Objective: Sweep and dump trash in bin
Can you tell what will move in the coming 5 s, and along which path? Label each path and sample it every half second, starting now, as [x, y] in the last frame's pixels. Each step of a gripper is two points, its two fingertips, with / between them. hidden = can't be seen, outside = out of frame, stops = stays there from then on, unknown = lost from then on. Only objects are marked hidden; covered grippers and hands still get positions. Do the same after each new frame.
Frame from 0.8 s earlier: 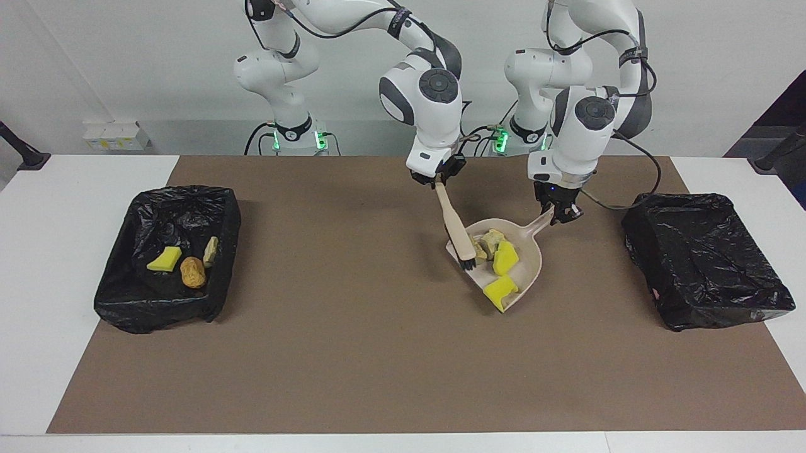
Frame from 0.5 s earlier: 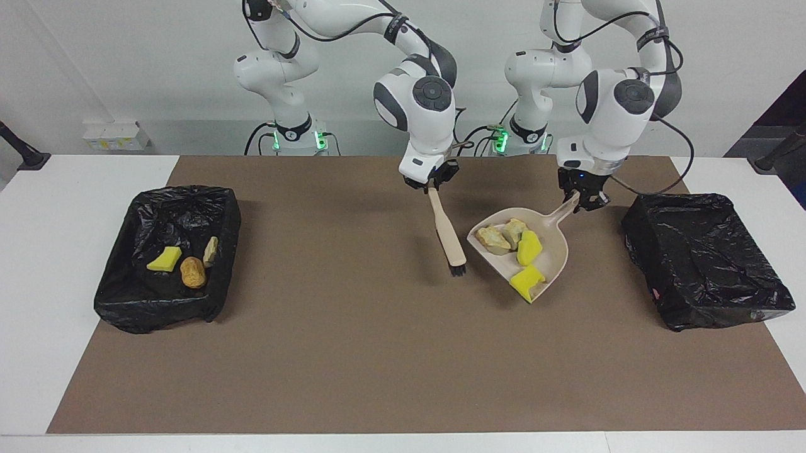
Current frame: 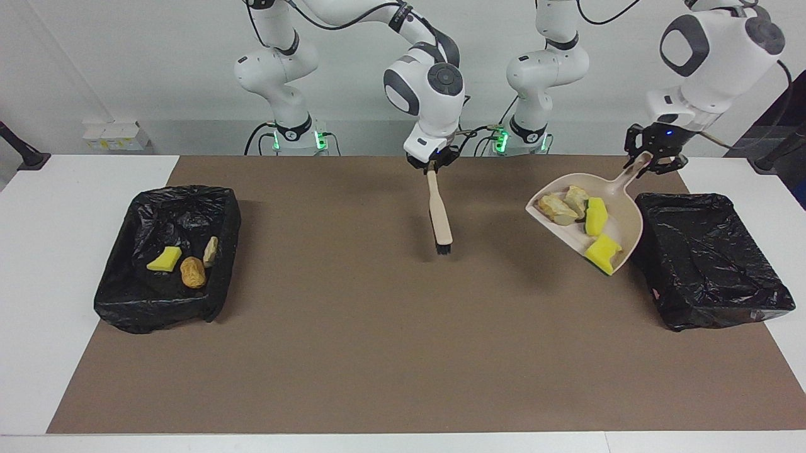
beige hand brush: [438, 210] [445, 189] stops
beige dustpan: [591, 218] [690, 205] [749, 216] [763, 217] [762, 216] [769, 220] [771, 227] [765, 220] [713, 223] [606, 250] [510, 277]
yellow and green sponge: [596, 216] [694, 204] [764, 216] [775, 212] [747, 222] [727, 239] [715, 251] [699, 257] stops
yellow sponge: [603, 253] [726, 241] [786, 248] [786, 244] [742, 255] [729, 254] [731, 253] [730, 254] hidden [730, 254] [730, 254]
striped bread piece: [557, 209] [654, 205] [718, 219] [730, 211] [690, 223] [666, 224] stops
pale food chunk: [577, 200] [668, 194] [735, 203] [750, 197] [716, 210] [698, 220] [702, 220] [701, 219] hidden [701, 219] [701, 219]
robot's left gripper: [627, 168]/[638, 175] [701, 148]/[716, 153] [780, 155]/[796, 160] outside outside outside outside outside [747, 147]/[766, 151] [594, 181]/[609, 182] [489, 214]/[503, 214]
robot's right gripper: [426, 174]/[434, 173] [437, 156]/[446, 156] [438, 161]/[446, 161] [438, 163]/[448, 162] [430, 172]/[458, 173] [368, 198]/[401, 203] [281, 175]/[318, 184] [234, 152]/[277, 159] [225, 156]/[267, 164] stops

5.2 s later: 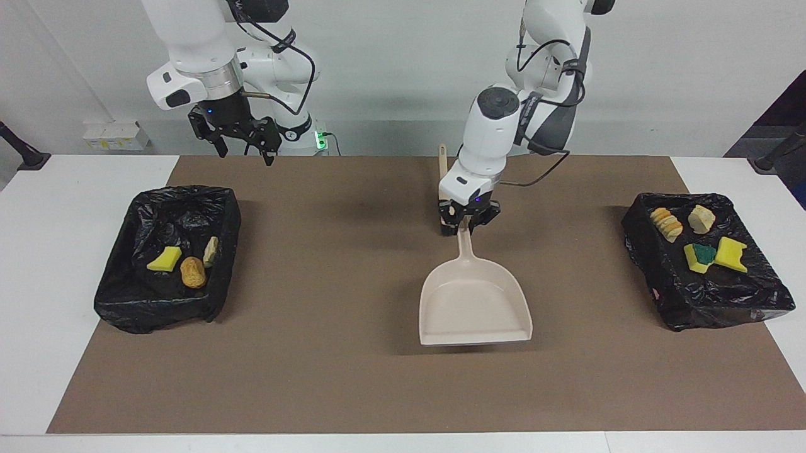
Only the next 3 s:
beige dustpan: [475, 294] [444, 297] stops
robot's left gripper: [458, 232]/[470, 232] [441, 238]/[452, 240] [440, 242]/[451, 244] [438, 238]/[471, 241] [527, 218]/[564, 214] [585, 184]/[624, 183] [621, 167]/[664, 166]

